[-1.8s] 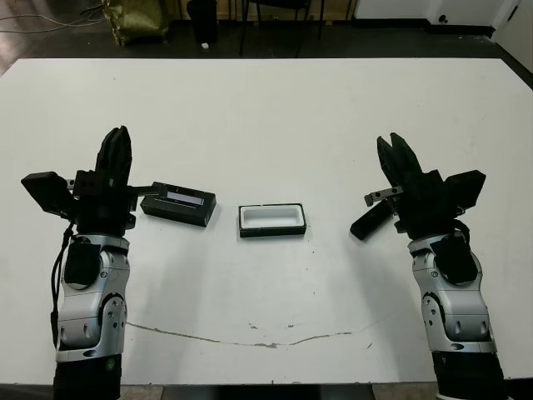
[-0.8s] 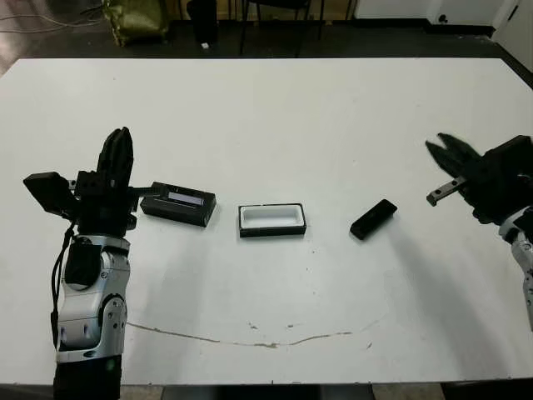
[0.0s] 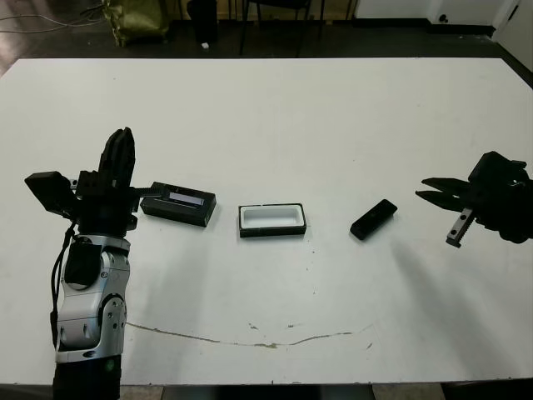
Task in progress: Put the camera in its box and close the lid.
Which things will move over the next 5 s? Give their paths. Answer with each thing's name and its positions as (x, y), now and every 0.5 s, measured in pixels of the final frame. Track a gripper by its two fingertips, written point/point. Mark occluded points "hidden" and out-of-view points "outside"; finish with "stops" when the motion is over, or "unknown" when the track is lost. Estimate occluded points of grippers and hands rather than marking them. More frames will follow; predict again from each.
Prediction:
small black camera: (373, 219) (373, 219) (373, 219) (373, 219) (373, 219) (366, 214) (362, 210) (359, 207) (356, 204) stops
right gripper: (415, 193)/(421, 181) (407, 205)/(411, 193) (405, 213)/(409, 202) (405, 220)/(408, 209) (394, 220)/(398, 209) (379, 215)/(383, 205) (376, 208)/(380, 198) (376, 201)/(380, 191) (376, 194)/(380, 183) (378, 199)/(382, 189) (381, 208)/(384, 198)

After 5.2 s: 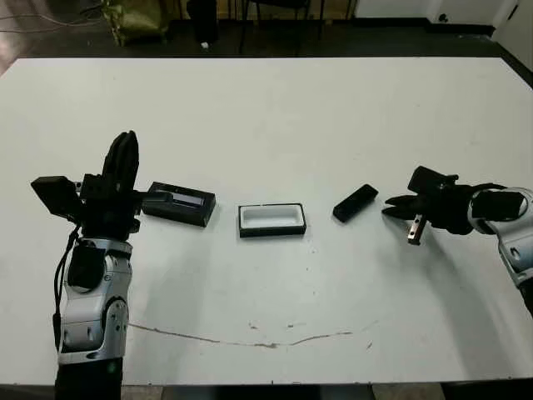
small black camera: (356, 203) (353, 203) (347, 199) (341, 198) (330, 197) (326, 198) stops
left gripper: (124, 132)/(132, 131) (124, 133)/(132, 132) (123, 134)/(132, 132) (123, 135)/(132, 133) (125, 138)/(132, 136) (126, 140)/(133, 138) (127, 141)/(135, 139) (128, 142)/(136, 140) stops
right gripper: (381, 212)/(385, 202) (369, 205)/(372, 196) (357, 194)/(361, 185) (348, 187)/(351, 178) (328, 185)/(331, 177) (326, 183)/(329, 174) (356, 138)/(362, 131) (351, 154)/(369, 139) (336, 186)/(366, 163) (323, 214)/(363, 183) (318, 221)/(361, 188)

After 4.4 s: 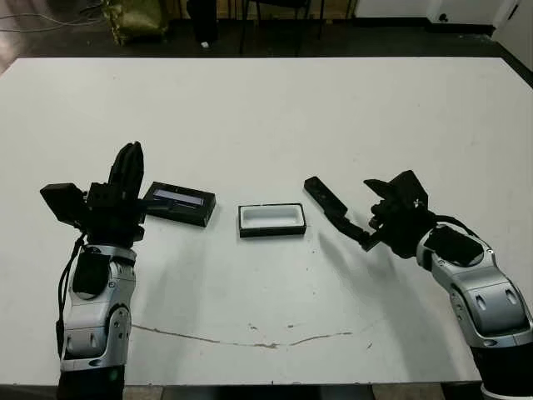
small black camera: (326, 198) (326, 198) (326, 198) (326, 198) (326, 198) (329, 197) (332, 167) (335, 137) (305, 153) (295, 170) (286, 192)
right gripper: (324, 212)/(364, 182) (319, 219)/(362, 187) (313, 226)/(358, 192) (306, 227)/(351, 196) (321, 215)/(347, 205) (331, 211)/(348, 203) (339, 182)/(353, 172) (346, 152)/(358, 141) (323, 163)/(329, 143) (313, 176)/(316, 156) (305, 197)/(307, 176)

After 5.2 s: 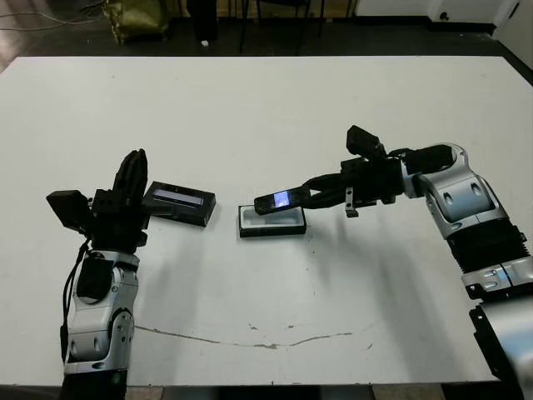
small black camera: (282, 201) (279, 205) (276, 212) (271, 214) stops
left gripper: (135, 151)/(142, 149) (136, 152)/(143, 150) (136, 152)/(143, 150) (136, 152)/(144, 150) (137, 152)/(145, 151) (138, 153)/(145, 152) (138, 154)/(146, 153) (136, 154)/(143, 152) (121, 115)/(129, 118) (119, 85)/(127, 92) (147, 108)/(152, 114)
right gripper: (302, 206)/(303, 185) (298, 211)/(300, 191) (295, 217)/(295, 198) (290, 219)/(290, 200) (288, 220)/(288, 200) (286, 207)/(295, 180) (283, 184)/(305, 148) (296, 163)/(321, 133) (325, 159)/(337, 147) (335, 161)/(343, 153) (335, 162)/(343, 153)

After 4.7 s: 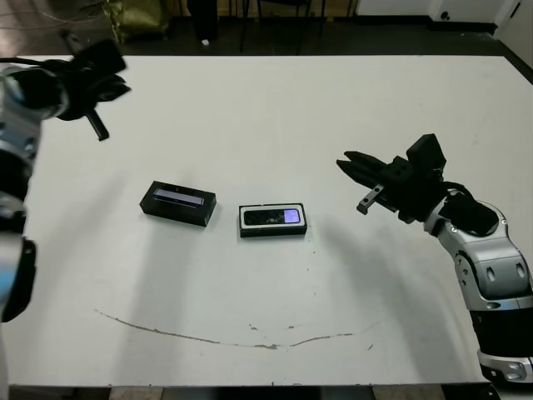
black box lid: (178, 204) (178, 204) (178, 204) (178, 204) (176, 205) (174, 206) (172, 210) (171, 214) (171, 216) (171, 218) (170, 223)
left gripper: (124, 82)/(131, 89) (162, 126)/(167, 131) (159, 153)/(161, 158) (171, 169)/(173, 174) (169, 175)/(170, 180) (164, 182)/(163, 187) (160, 186)/(158, 192) (157, 190)/(155, 196) (149, 193)/(148, 200) (144, 197)/(143, 204) (139, 206)/(138, 213)

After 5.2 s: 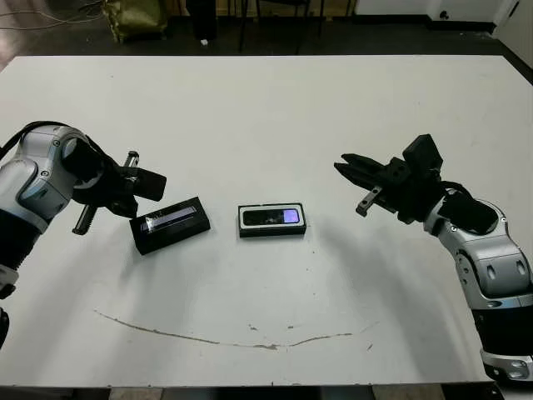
left gripper: (137, 211)/(135, 218) (142, 223)/(138, 232) (129, 207)/(127, 214) (92, 168)/(90, 176) (105, 172)/(127, 199) (119, 176)/(164, 222) (142, 194)/(178, 248) (150, 198)/(177, 251) (151, 204)/(181, 254) (152, 211)/(182, 257) (152, 218)/(180, 257)

